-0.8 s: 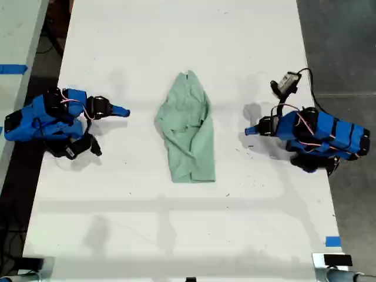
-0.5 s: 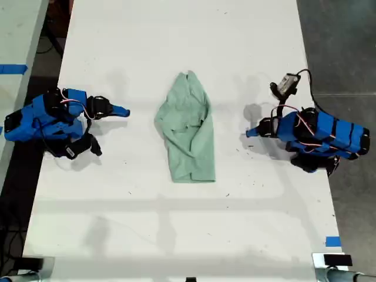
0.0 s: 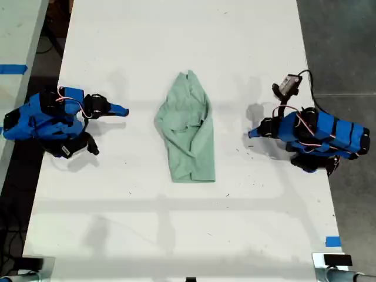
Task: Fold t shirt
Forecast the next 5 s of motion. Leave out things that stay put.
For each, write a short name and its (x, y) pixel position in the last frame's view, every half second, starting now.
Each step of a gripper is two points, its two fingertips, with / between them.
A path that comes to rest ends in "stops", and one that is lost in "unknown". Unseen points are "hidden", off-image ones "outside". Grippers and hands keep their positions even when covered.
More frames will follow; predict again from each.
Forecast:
green t-shirt: (187, 129) (187, 129) (187, 129) (187, 130) (187, 130) (185, 133) (185, 119) (184, 105) stops
robot's left gripper: (127, 115)/(127, 115) (139, 129)/(139, 129) (164, 160)/(171, 161) (167, 169)/(174, 171) (172, 173)/(179, 175) (171, 174)/(171, 174) (168, 141)/(168, 141) (167, 85)/(167, 85) (168, 93)/(168, 93) (164, 95)/(170, 94) (160, 65)/(164, 64)
robot's right gripper: (250, 136)/(250, 136) (246, 133)/(245, 133) (223, 158)/(213, 160) (219, 165)/(208, 168) (216, 167)/(205, 170) (213, 170)/(212, 170) (206, 141)/(205, 141) (210, 91)/(209, 91) (213, 92)/(212, 92) (217, 94)/(206, 94) (222, 80)/(210, 80)

